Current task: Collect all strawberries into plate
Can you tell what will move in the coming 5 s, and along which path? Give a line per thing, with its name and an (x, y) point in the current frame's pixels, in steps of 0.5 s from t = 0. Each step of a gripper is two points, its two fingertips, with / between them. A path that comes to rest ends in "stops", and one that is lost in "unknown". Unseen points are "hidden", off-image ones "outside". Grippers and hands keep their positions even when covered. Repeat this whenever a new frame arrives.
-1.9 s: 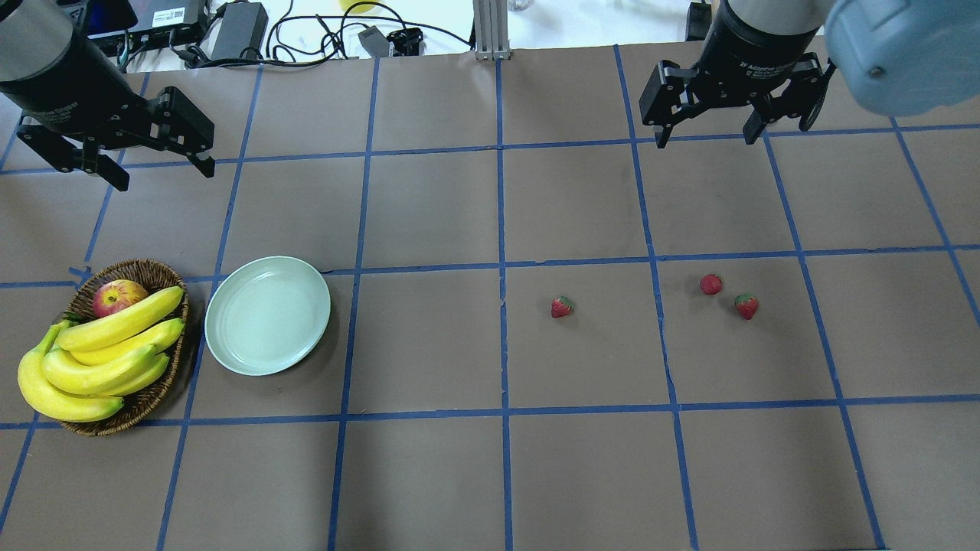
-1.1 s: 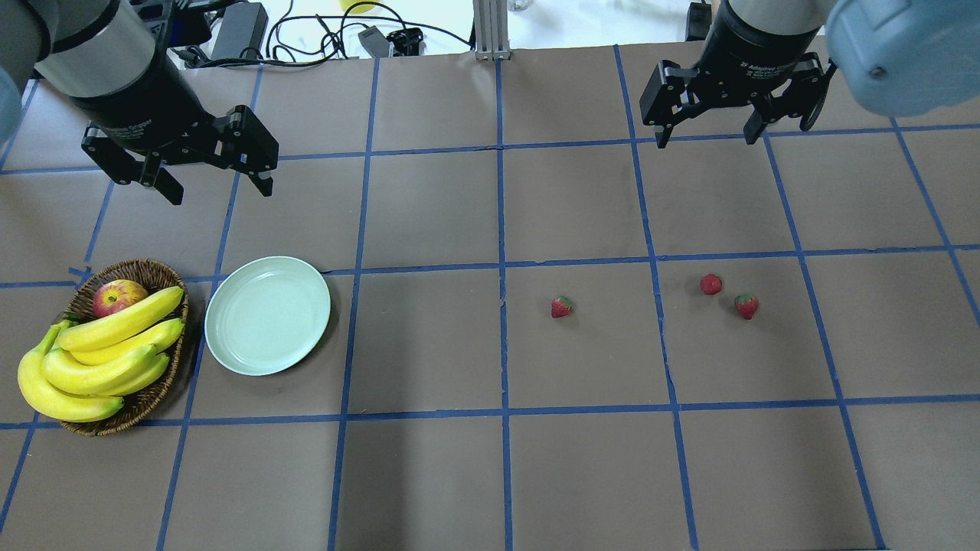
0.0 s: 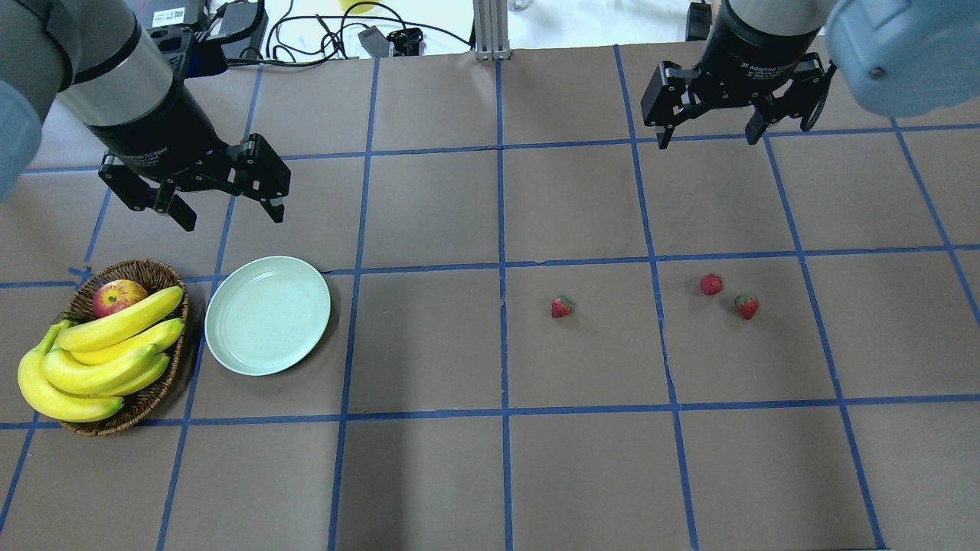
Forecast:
red strawberry: (562, 308) (562, 308) (562, 308) (562, 308) (562, 308) (560, 307) (525, 294) (453, 298) (421, 309) stops
robot's right gripper: (664, 142)/(746, 138) (649, 147)/(729, 145) (575, 183)/(645, 184) (549, 254)/(607, 257) (539, 296)/(590, 301) (547, 310)/(577, 313) (518, 297)/(536, 302) (440, 301)/(457, 307) (417, 312)/(435, 317) (409, 297)/(460, 311) (474, 254)/(532, 261)

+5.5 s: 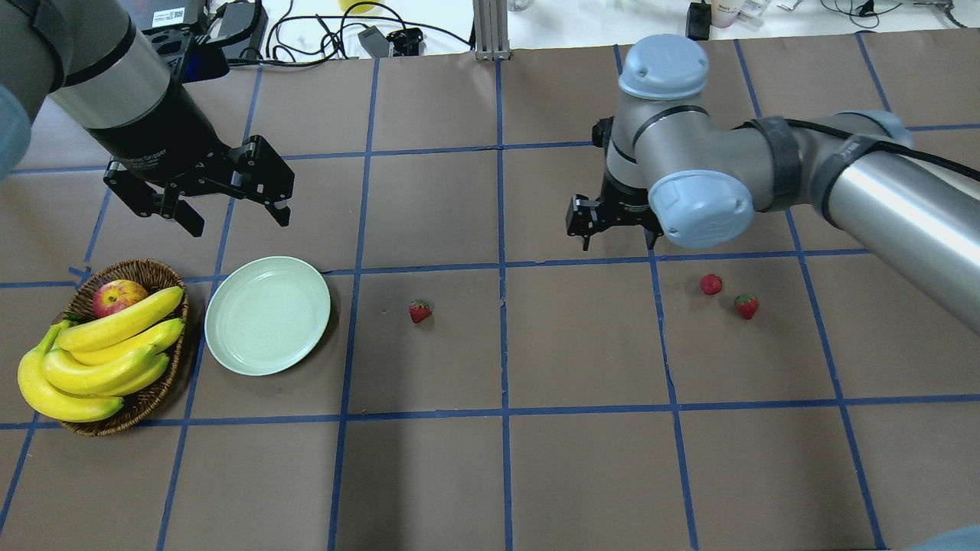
red strawberry: (710, 285) (710, 285) (710, 285) (710, 285) (710, 285) (685, 268) (617, 268) (524, 295) (455, 331) (453, 343) (452, 346)
robot's left gripper: (205, 231)/(284, 220) (205, 232)/(283, 221) (206, 237)/(285, 225) (210, 245)/(288, 234) (212, 250)/(290, 239) (213, 249)/(291, 238) (212, 250)/(290, 239) (212, 248)/(290, 236) (214, 246)/(292, 235) stops
robot's right gripper: (587, 243)/(647, 243) (662, 261)/(719, 256) (684, 278)/(735, 269) (689, 290)/(738, 281) (697, 292)/(728, 286) (687, 274)/(707, 271) (575, 277)/(595, 278) (474, 318)/(494, 321) (446, 329)/(466, 332) (443, 307)/(497, 317) (555, 256)/(614, 258)

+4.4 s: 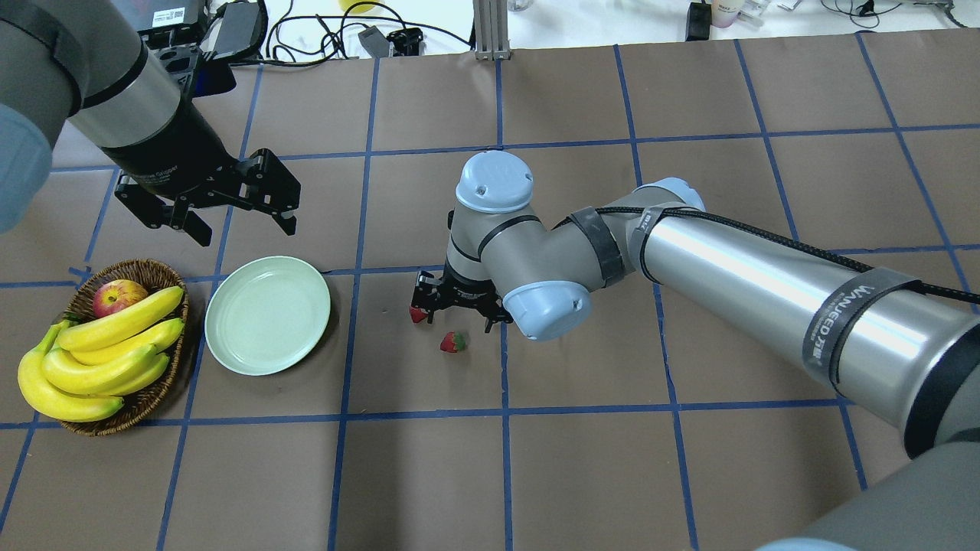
red strawberry: hidden (746, 306) (746, 306) (746, 306) (746, 306) (746, 306) (692, 278) (609, 280) (518, 300) (447, 316) (436, 329)
robot's right gripper: (438, 316)/(487, 325) (531, 263)/(589, 267) (648, 246)/(708, 241) (716, 276)/(772, 267) (718, 313)/(769, 304) (735, 314)/(761, 309) (704, 282)/(724, 279) (561, 288)/(580, 290) (459, 300)/(478, 304) (438, 318)/(456, 322) (432, 315)/(464, 323)

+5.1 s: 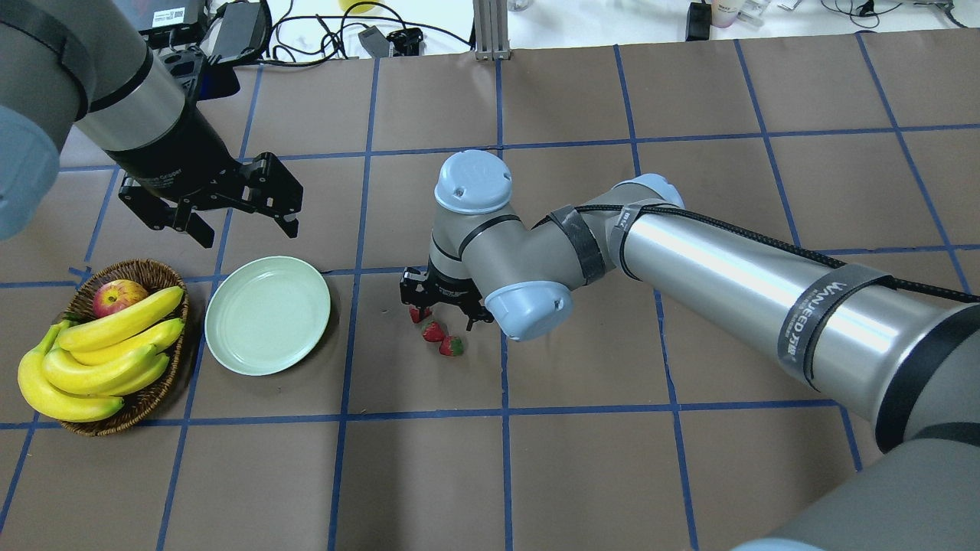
red strawberry: (420, 311) (420, 311) (420, 311) (420, 311) (420, 311) (420, 311) (420, 311) (420, 311) (412, 305) (388, 261) (288, 253)
robot's left gripper: (216, 242)/(293, 231) (220, 237)/(296, 226) (236, 230)/(307, 219) (294, 231)/(358, 225) (346, 274)/(404, 274) (364, 287)/(419, 288) (381, 289)/(433, 290) (392, 299)/(437, 301) (405, 311)/(423, 312) (369, 250)/(388, 251) (276, 247)/(296, 247)
robot's right gripper: (428, 313)/(468, 322) (454, 275)/(513, 284) (546, 219)/(618, 223) (620, 174)/(703, 174) (634, 169)/(717, 165) (634, 159)/(716, 153) (637, 158)/(719, 152) (648, 145)/(732, 141) (657, 127)/(741, 124) stops

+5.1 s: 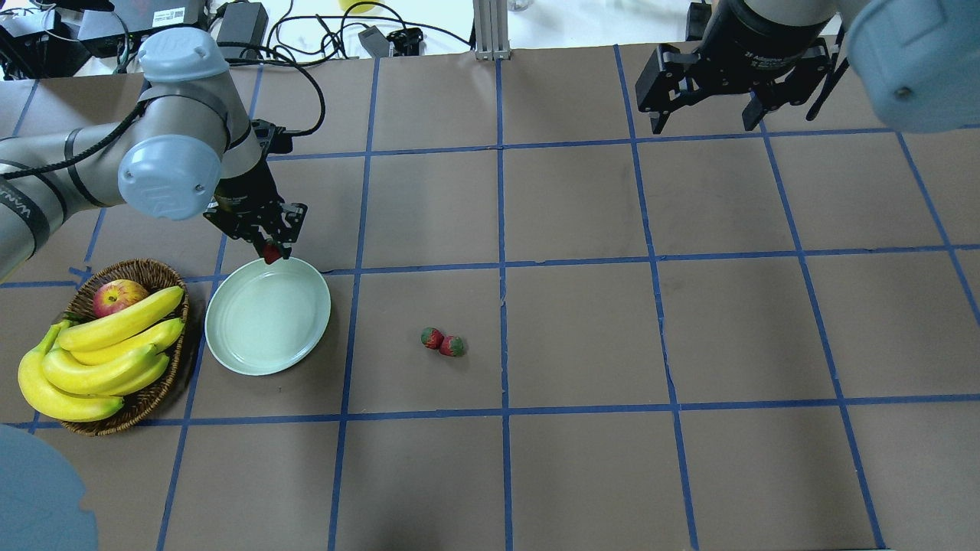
red strawberry: (271, 253) (248, 277) (248, 288) (258, 286) (266, 280) hidden hidden hidden hidden hidden hidden
robot's left gripper: (266, 254)/(286, 255) (236, 284)/(255, 285) (235, 289)/(260, 290) (221, 272)/(276, 274) (274, 257)/(329, 255) (364, 273)/(422, 272) (408, 300)/(462, 303) (419, 327)/(471, 332) (419, 335)/(472, 342) (419, 341)/(469, 347) (427, 338)/(464, 342)

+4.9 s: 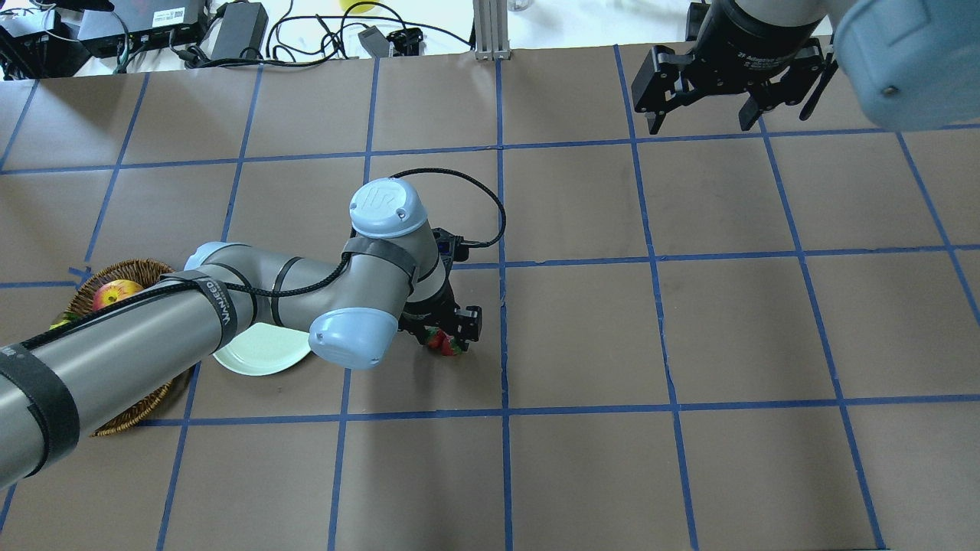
red strawberry: (452, 346) (455, 349) (455, 349) (455, 349) (455, 349) (455, 349) (454, 345) (449, 323) (413, 280) (300, 276) (282, 298)
red strawberry: (435, 340) (427, 375) (427, 405) stops
robot's left gripper: (426, 340)/(464, 344) (431, 324)/(461, 328) (444, 323)/(445, 323) (430, 330)/(466, 329) (421, 345)/(474, 341) (425, 352)/(471, 349) (436, 352)/(466, 350) (443, 328)/(462, 326) (380, 271)/(399, 270) (285, 279)/(304, 279) (252, 298)/(273, 298)

